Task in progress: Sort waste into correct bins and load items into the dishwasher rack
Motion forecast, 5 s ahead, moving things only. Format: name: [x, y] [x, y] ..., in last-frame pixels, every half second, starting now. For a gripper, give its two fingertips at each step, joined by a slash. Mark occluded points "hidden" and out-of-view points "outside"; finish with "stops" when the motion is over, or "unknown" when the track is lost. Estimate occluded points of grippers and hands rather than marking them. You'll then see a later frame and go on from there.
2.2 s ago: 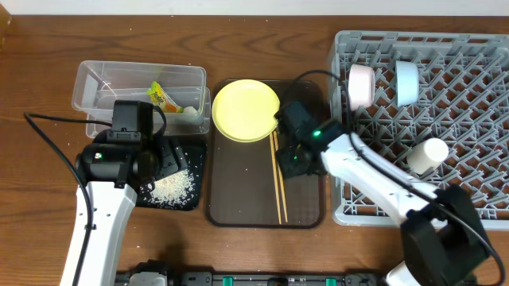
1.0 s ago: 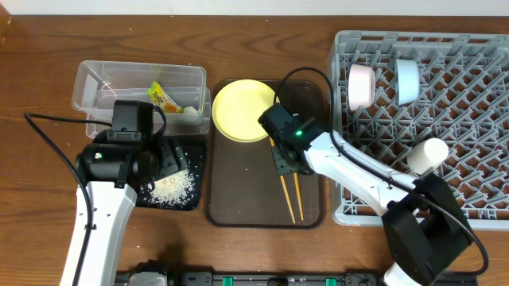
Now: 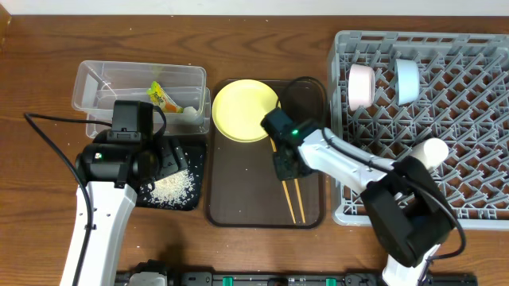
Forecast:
wooden chopstick: [296, 178] [342, 144] [349, 160] [351, 164] stops
wooden chopstick: [282, 179] [282, 179] [282, 179] [282, 179] [282, 179] [288, 174] [317, 152] [339, 156] [350, 170] [352, 174] [352, 174]
robot's right gripper: [295, 170]/[295, 170] [344, 134]/[344, 134] [351, 147]/[360, 147] [329, 125]/[346, 124] [277, 162]/[295, 156] [281, 172]/[281, 171] [308, 146]/[308, 146] [351, 148]/[351, 148] [342, 140]/[355, 140] [294, 94]/[316, 90] [271, 117]/[285, 114]

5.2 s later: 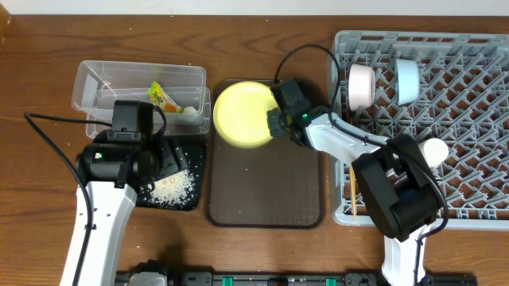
yellow plate: [247, 114] [306, 116] [366, 118] [388, 125] [385, 134] stops
robot's left gripper: [141, 172]/[177, 158] [141, 173]/[177, 158] [141, 173]/[177, 158] [141, 173]/[177, 158] [139, 173]/[179, 158] [142, 188]/[181, 177] [142, 193]/[187, 188] stops
robot's right gripper: [278, 118]/[281, 117] [310, 106]/[310, 106] [408, 98]/[408, 98] [442, 112]/[442, 112] [397, 114]/[421, 115] [399, 142]/[445, 151] [388, 167]/[433, 175] [385, 193]/[430, 202] [388, 177]/[434, 184] [378, 156]/[423, 154] [368, 163]/[411, 162]

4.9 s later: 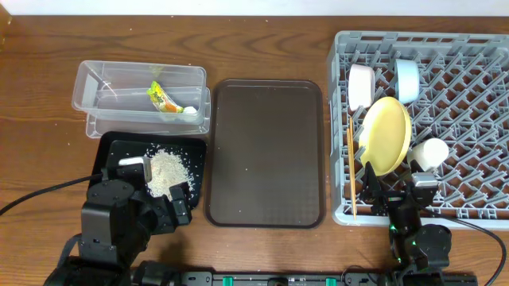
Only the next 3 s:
robot's left gripper: [142, 191]/[186, 186] [142, 191]/[186, 186] [139, 185]/[184, 182] [151, 166]/[191, 167] [152, 161]/[194, 165] stops

